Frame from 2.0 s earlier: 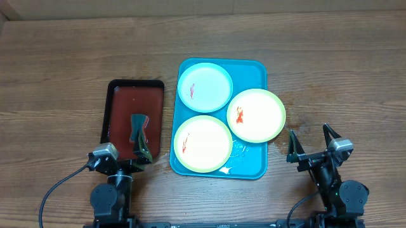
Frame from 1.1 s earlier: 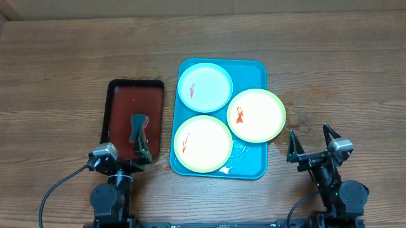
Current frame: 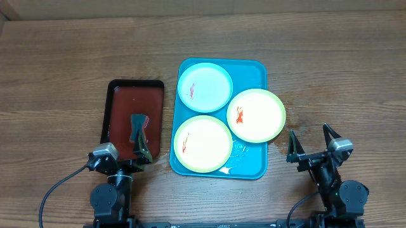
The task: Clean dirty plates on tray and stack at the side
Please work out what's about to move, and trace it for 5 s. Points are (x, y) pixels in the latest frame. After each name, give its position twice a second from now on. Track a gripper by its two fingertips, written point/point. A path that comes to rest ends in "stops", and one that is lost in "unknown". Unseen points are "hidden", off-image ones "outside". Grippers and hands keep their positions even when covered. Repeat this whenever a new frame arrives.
robot's left gripper: (109, 138)/(138, 132) (109, 138)/(138, 132) (109, 138)/(138, 132) (109, 138)/(138, 132) (109, 138)/(138, 132) (109, 138)/(138, 132) (109, 138)/(138, 132) (108, 138)/(139, 132) (108, 138)/(139, 132) (85, 125)/(123, 126) (110, 85)/(146, 88)

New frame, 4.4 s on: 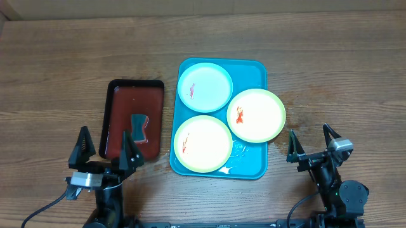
green and pink sponge: (139, 129) (139, 129) (139, 129) (139, 129) (139, 129) (139, 129) (139, 129) (139, 129) (140, 128) (137, 118) (137, 121)
robot's left gripper: (86, 127)/(124, 129) (101, 87)/(140, 91) (119, 101)/(148, 92) (117, 120)/(145, 105) (135, 127)/(156, 119) (128, 132)/(151, 125) (128, 135)/(149, 129) (129, 140)/(149, 134) (136, 133)/(141, 132) (136, 126)/(136, 126) (136, 123)/(136, 123)

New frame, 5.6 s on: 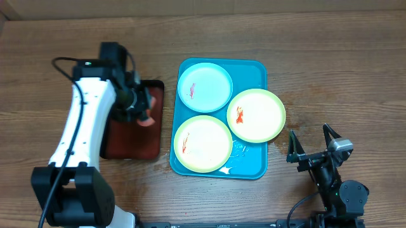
green and pink sponge: (146, 112) (181, 133) (199, 136) (197, 144) stops
robot's left gripper: (148, 116)/(148, 116) (195, 139)/(195, 139) (196, 139)/(196, 139) (189, 149)/(197, 151) (186, 128)/(202, 130) (183, 130)/(198, 132) (181, 130)/(196, 132) (183, 130)/(197, 131) (184, 131)/(195, 132) (183, 134)/(195, 136) (188, 136)/(202, 138)
robot's right gripper: (291, 131)/(323, 125) (283, 136)/(314, 121) (287, 134)/(318, 121) (274, 117)/(296, 104) (249, 137)/(276, 136) (240, 145)/(253, 145) (236, 147)/(249, 148) (227, 147)/(240, 146) (229, 146)/(242, 145) (230, 147)/(239, 146) (233, 147)/(234, 147)

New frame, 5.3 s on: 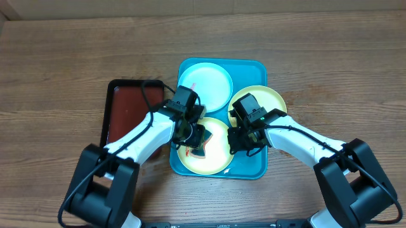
green and pink sponge: (200, 144) (200, 144) (192, 143) (190, 141) (194, 139) (183, 132) (164, 105) (143, 110) (126, 113) stops
yellow plate: (206, 146) (206, 146) (204, 146) (204, 145) (205, 145) (206, 145) (207, 134) (205, 116) (206, 100) (216, 95) (247, 81)
robot's left gripper: (193, 141)/(203, 143) (196, 144)/(202, 146) (185, 144)/(185, 144) (182, 139)/(182, 139) (188, 141)/(188, 141) (186, 129)/(186, 129) (156, 107)/(156, 107) (123, 112)/(124, 112) stops
robot's right gripper: (232, 147)/(234, 147) (232, 147)/(234, 147) (231, 148)/(233, 148) (231, 149)/(233, 149) (232, 149)/(233, 149) (235, 150)/(235, 150) (237, 128)/(237, 128) (240, 101)/(240, 101) (223, 91)/(224, 91) (214, 105)/(214, 104) (284, 79)/(284, 79)

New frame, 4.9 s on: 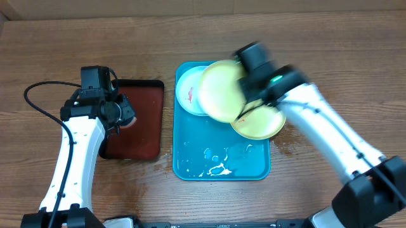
green and pink sponge: (126, 113) (126, 113) (126, 113) (126, 113) (127, 112) (127, 111) (128, 110) (142, 87) (179, 68) (195, 82) (192, 93)
yellow plate: (225, 91) (294, 73) (334, 79) (322, 92) stops
robot's left gripper: (122, 115)/(122, 115) (122, 115)/(122, 115) (122, 114)/(122, 114) (122, 114)/(122, 114) (122, 113)/(123, 113) (123, 112)/(123, 112) (124, 110)/(125, 110) (134, 88)/(134, 88) (188, 66)/(188, 66) (194, 84)/(194, 84) (199, 90)/(199, 90)
robot's right gripper: (263, 83)/(263, 83) (349, 85)/(349, 85) (355, 100)/(355, 100) (346, 106)/(349, 109) (316, 63)/(326, 70) (234, 67)/(250, 64) (227, 81)/(238, 80) (229, 91)/(234, 90) stops

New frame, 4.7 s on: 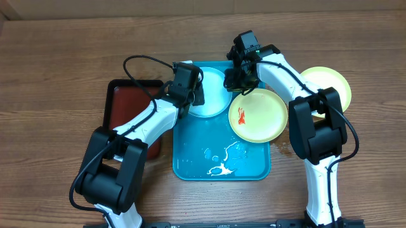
green and pink sponge: (193, 94) (191, 93) (188, 92) (185, 91) (185, 90) (185, 90) (168, 77) (136, 87) (129, 90) stops
light blue plate: (204, 92) (204, 93) (203, 94) (203, 95) (203, 96) (202, 96) (209, 92) (209, 69) (215, 55) (224, 59) (272, 52)
robot's left gripper: (192, 91)/(192, 91) (205, 81)/(205, 81) (198, 97)/(198, 97) (180, 91)/(180, 90) (200, 88)/(200, 88) (181, 93)/(182, 93) (160, 72)/(160, 72) (124, 90)/(125, 90) stops
robot's right gripper: (230, 90)/(230, 90) (231, 91)/(231, 91) (231, 93)/(231, 93) (230, 94)/(230, 94) (230, 94)/(230, 94) (229, 94)/(230, 94) (234, 89)/(234, 89) (232, 58)/(232, 58) (222, 42)/(222, 42) (230, 55)/(230, 55) (304, 55)/(304, 55)

